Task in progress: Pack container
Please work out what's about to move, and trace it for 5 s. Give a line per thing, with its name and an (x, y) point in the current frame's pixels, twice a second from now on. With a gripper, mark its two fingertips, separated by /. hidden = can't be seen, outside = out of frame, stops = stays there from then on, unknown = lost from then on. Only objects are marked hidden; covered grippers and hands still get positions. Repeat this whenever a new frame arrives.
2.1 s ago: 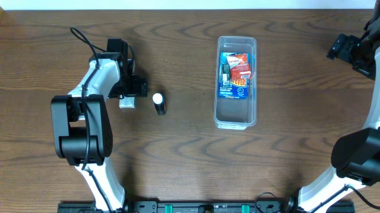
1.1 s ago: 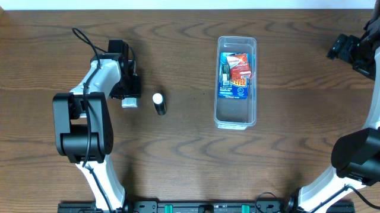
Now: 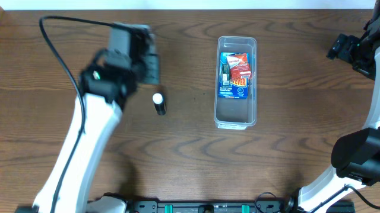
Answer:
robot's left gripper: (138, 64)/(154, 64) (222, 80)/(239, 83) (232, 94)/(247, 96) (232, 98)/(247, 99) (236, 103)/(251, 105) (234, 102)/(253, 104) (232, 103)/(252, 105) (160, 82)/(187, 80) (140, 93)/(166, 88) (144, 101)/(168, 97) (149, 110)/(173, 106)

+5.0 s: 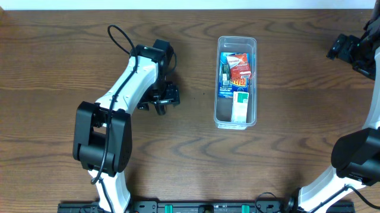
robot's left gripper: (149, 110)/(173, 106) (151, 108)/(175, 104) (154, 107)/(171, 104) (153, 105)/(169, 104) (154, 105)/(168, 103) (154, 106)/(166, 104) (156, 106)/(164, 105) (155, 107)/(163, 106) (183, 90)/(192, 89) (221, 98)/(230, 100) (220, 100)/(229, 101)

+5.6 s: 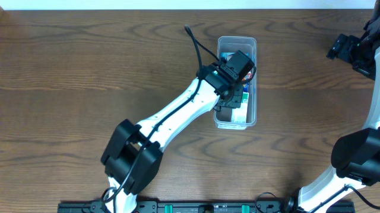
robot's left gripper: (223, 100)/(232, 100) (222, 103)/(230, 104) (221, 104)/(229, 105) (218, 106)/(229, 107) (219, 104)/(231, 106) (220, 102)/(232, 103) (174, 92)/(206, 96) (150, 123)/(187, 130) (133, 142)/(167, 151) (160, 133)/(188, 148) (131, 125)/(160, 131)

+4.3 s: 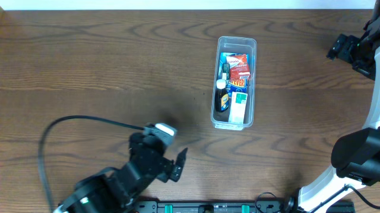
robot's left gripper: (153, 136)/(184, 150) (142, 129)/(170, 138) (118, 124)/(148, 126) (106, 123)/(136, 121) (103, 122)/(133, 119) stops
robot's right gripper: (333, 56)/(364, 72) (333, 56)/(364, 72) (333, 56)/(364, 72) (333, 56)/(364, 72) (333, 56)/(364, 72) (333, 56)/(364, 72) (333, 56)/(363, 72) (308, 41)/(346, 52) (305, 57)/(345, 65) (286, 105)/(320, 106) (281, 113)/(313, 112)

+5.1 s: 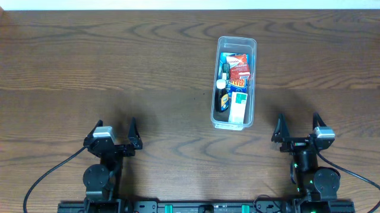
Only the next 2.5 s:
robot's right gripper: (282, 113)/(313, 113) (276, 119)/(308, 117) stops

